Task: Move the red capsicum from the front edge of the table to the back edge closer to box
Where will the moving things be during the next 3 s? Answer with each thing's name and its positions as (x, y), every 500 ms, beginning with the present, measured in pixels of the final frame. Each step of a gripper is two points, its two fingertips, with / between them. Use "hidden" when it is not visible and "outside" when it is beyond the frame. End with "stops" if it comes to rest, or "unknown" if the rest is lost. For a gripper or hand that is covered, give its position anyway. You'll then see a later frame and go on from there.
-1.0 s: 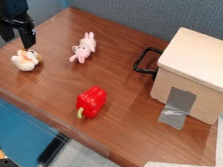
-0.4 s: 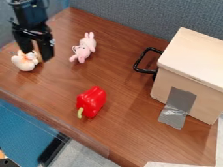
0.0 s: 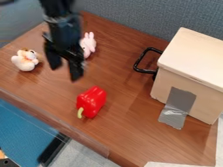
red capsicum: (91, 102) (91, 102) (91, 102) (92, 98) (100, 69) (109, 49) (114, 41)
black robot gripper: (56, 68)/(77, 79) (75, 83)/(95, 97) (81, 94)/(99, 108) (83, 90)/(100, 104) (91, 61)/(108, 74) (100, 43)/(116, 52) (106, 35)/(122, 43)

